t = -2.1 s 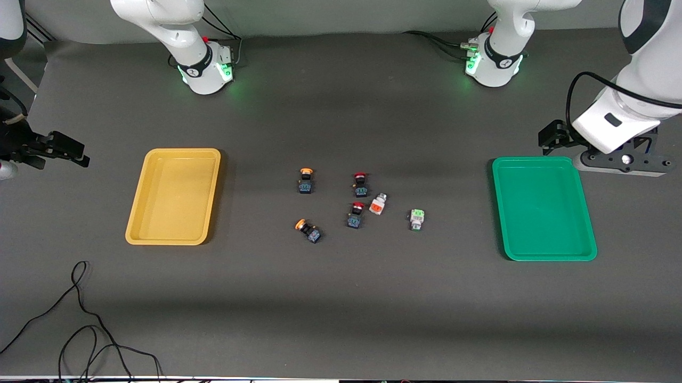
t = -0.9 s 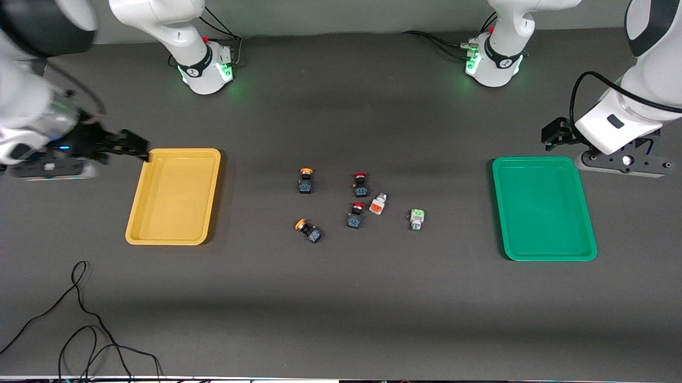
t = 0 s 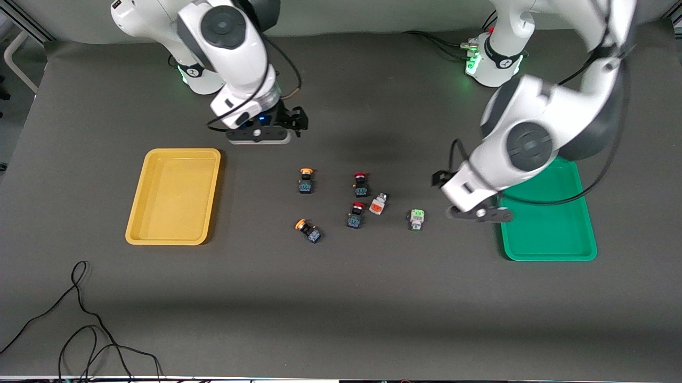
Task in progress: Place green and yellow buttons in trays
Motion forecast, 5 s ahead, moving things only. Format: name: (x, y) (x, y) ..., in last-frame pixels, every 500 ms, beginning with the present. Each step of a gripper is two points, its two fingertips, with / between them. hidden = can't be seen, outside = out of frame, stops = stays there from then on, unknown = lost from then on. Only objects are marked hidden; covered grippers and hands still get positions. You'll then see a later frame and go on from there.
black button with yellow cap: (306, 181) (306, 181) (307, 181) (307, 182) (308, 182) hidden hidden (137, 198) (147, 200) (158, 202) (162, 203)
white and green button: (417, 219) (417, 219) hidden hidden hidden (565, 210) (559, 214) stops
robot's left gripper: (443, 185)/(478, 187) (411, 212)/(440, 214) (401, 212)/(425, 215) (421, 214)/(434, 214) (496, 196)/(511, 198) (559, 202)/(573, 206) (552, 207)/(564, 210) (551, 207)/(565, 211) (549, 199)/(577, 205) (482, 194)/(515, 197) (385, 203)/(416, 204)
robot's right gripper: (262, 135)/(297, 135) (280, 155)/(310, 155) (290, 178)/(317, 178) (290, 189)/(314, 190) (299, 191)/(310, 192) (286, 183)/(300, 184) (190, 208)/(205, 206) (131, 213)/(144, 210) (152, 210)/(163, 209) (147, 219)/(171, 215) (122, 233)/(152, 224)

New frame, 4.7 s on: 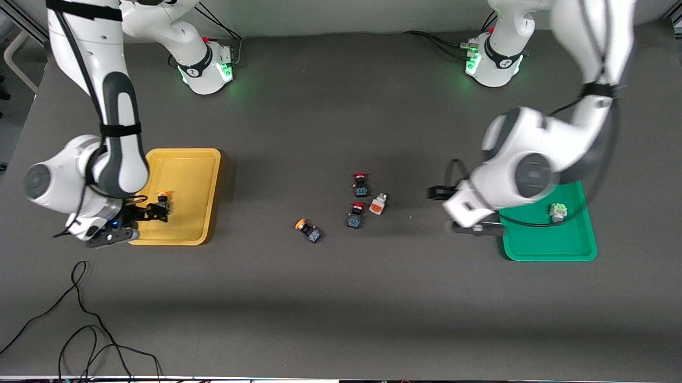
black button with yellow cap: (309, 230) (309, 230) (309, 230) (309, 230) hidden hidden hidden hidden (220, 210) (175, 206) (187, 200)
white and orange button: (378, 204) hidden hidden hidden hidden hidden hidden hidden hidden (529, 210) (523, 210)
robot's left gripper: (435, 197)/(468, 199) (369, 207)/(398, 207) (371, 204)/(398, 207) (371, 200)/(398, 204) (373, 201)/(399, 204) (382, 204)/(394, 205) (415, 203)/(428, 204) (498, 194)/(514, 198) (541, 209)/(555, 213) (522, 206)/(535, 207) (515, 206)/(527, 206)
robot's right gripper: (138, 226)/(165, 219) (125, 238)/(157, 226) (214, 243)/(241, 222) (282, 255)/(306, 234) (300, 254)/(322, 235) (300, 252)/(321, 235) (307, 247)/(316, 240) (292, 238)/(304, 231) (214, 232)/(228, 227) (170, 223)/(183, 220) (184, 211)/(196, 208)

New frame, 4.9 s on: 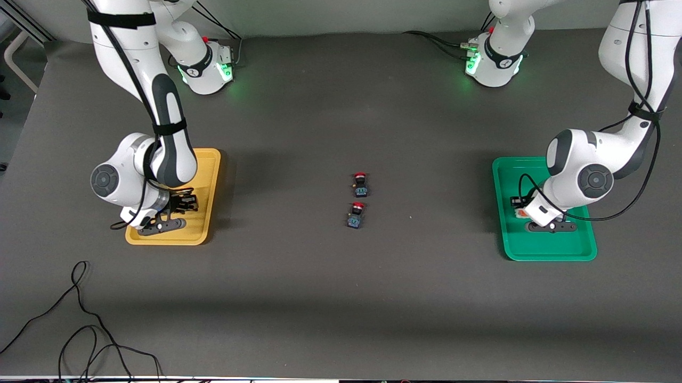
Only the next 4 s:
robot's left gripper: (515, 206)/(527, 206) (526, 206)/(554, 207) (566, 163)/(609, 162) (584, 141)/(632, 140) (579, 143)/(626, 144) (572, 143)/(620, 144) stops
robot's right gripper: (184, 211)/(195, 209) (178, 216)/(200, 211) (144, 216)/(174, 209) (117, 200)/(153, 193) (97, 184)/(137, 180) (80, 176)/(121, 173) (53, 160)/(93, 158) (46, 161)/(87, 159) (41, 160)/(83, 160)

